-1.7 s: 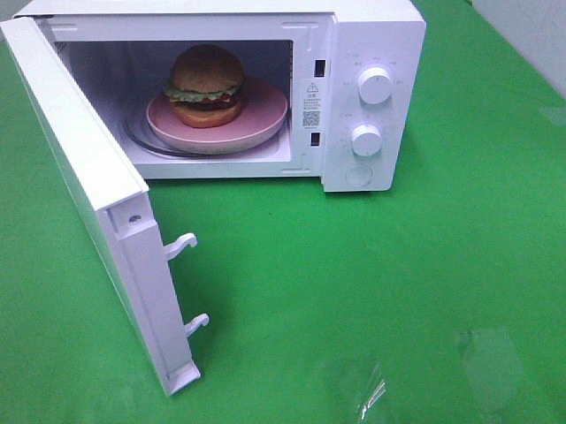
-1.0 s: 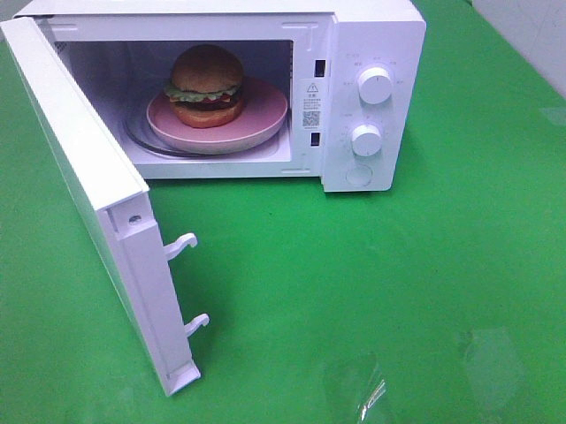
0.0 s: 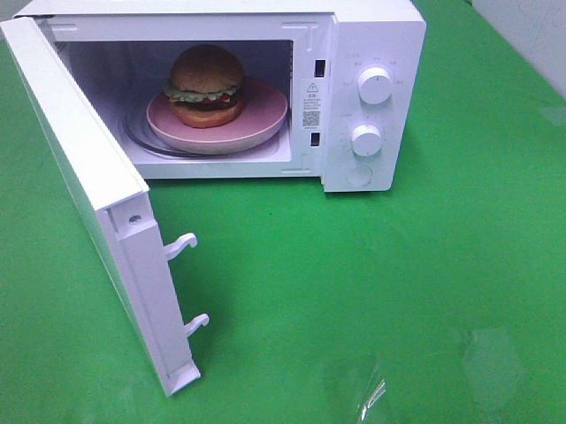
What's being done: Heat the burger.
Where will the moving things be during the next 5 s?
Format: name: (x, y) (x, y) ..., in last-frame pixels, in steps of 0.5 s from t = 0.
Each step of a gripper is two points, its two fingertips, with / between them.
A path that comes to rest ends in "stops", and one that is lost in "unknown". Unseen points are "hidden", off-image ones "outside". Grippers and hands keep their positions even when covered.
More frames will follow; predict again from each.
white microwave door: (96, 193) (96, 193) (96, 193) (96, 193) (96, 193) (96, 193) (96, 193) (96, 193) (134, 173) (169, 145) (180, 123)
left gripper: outside outside outside outside outside outside outside (27, 129)/(31, 137) (82, 133)/(87, 140) (140, 117)/(145, 124) (195, 95)/(200, 100)

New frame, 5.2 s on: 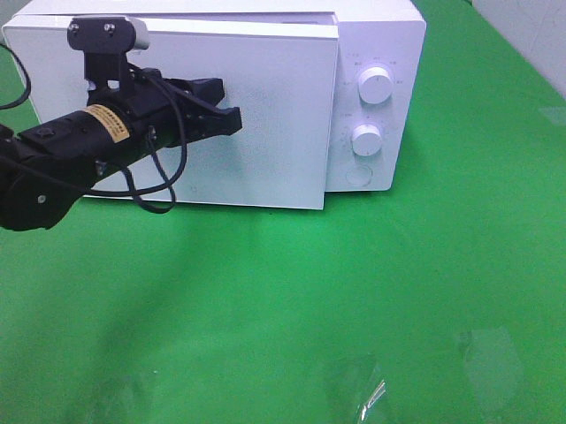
left gripper: (217, 86)/(222, 91) (264, 79)/(269, 83) (272, 90)/(279, 95) (247, 149)/(255, 153) (152, 194)/(159, 198) (0, 191)/(2, 194) outside outside outside outside outside

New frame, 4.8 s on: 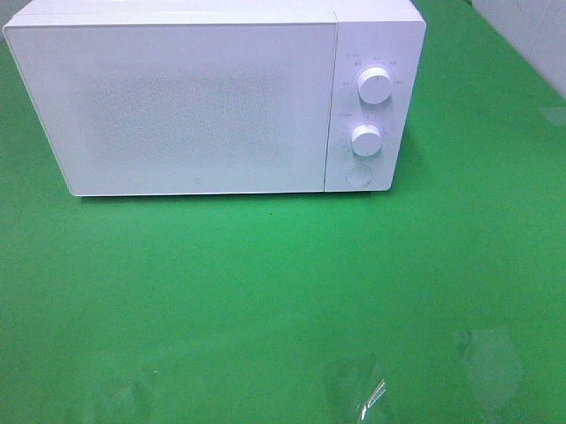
right gripper: outside outside outside outside (552, 117)/(559, 108) (514, 125)/(522, 118) (458, 136)/(467, 131) (414, 141)/(441, 136) (374, 143)/(423, 140) (354, 143)/(408, 141) (346, 141)/(396, 140)

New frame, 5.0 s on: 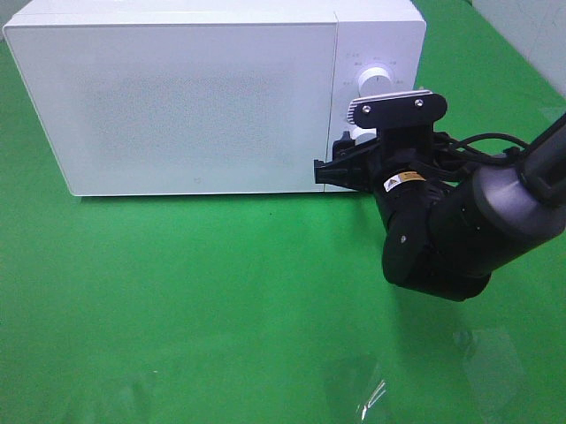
right gripper: (346, 140)/(395, 140) (336, 140)/(391, 139) (343, 140)/(385, 139) (350, 140)/(382, 140) (352, 136)/(380, 145) (359, 127)/(373, 154) (367, 125)/(366, 156) (366, 125)/(366, 156) (360, 120)/(366, 160) (352, 120)/(371, 161) (349, 130)/(382, 154)

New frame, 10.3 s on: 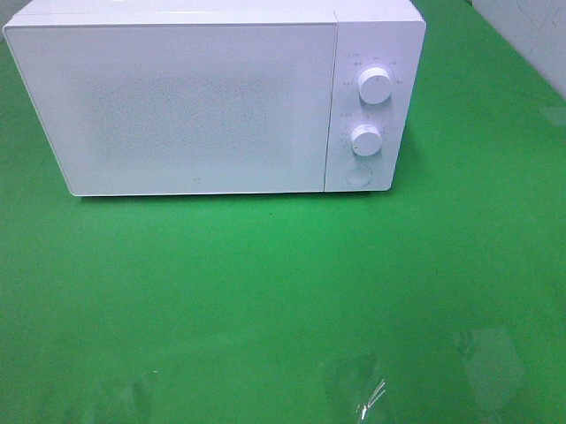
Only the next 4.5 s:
right gripper: outside (556, 108)/(559, 102) (518, 94)/(525, 86) (487, 115)/(494, 107) (437, 128)/(444, 121) (399, 153)/(407, 148) (385, 164)/(394, 162) (394, 169)/(400, 174) (394, 178)/(398, 186) (385, 192)/(387, 201)

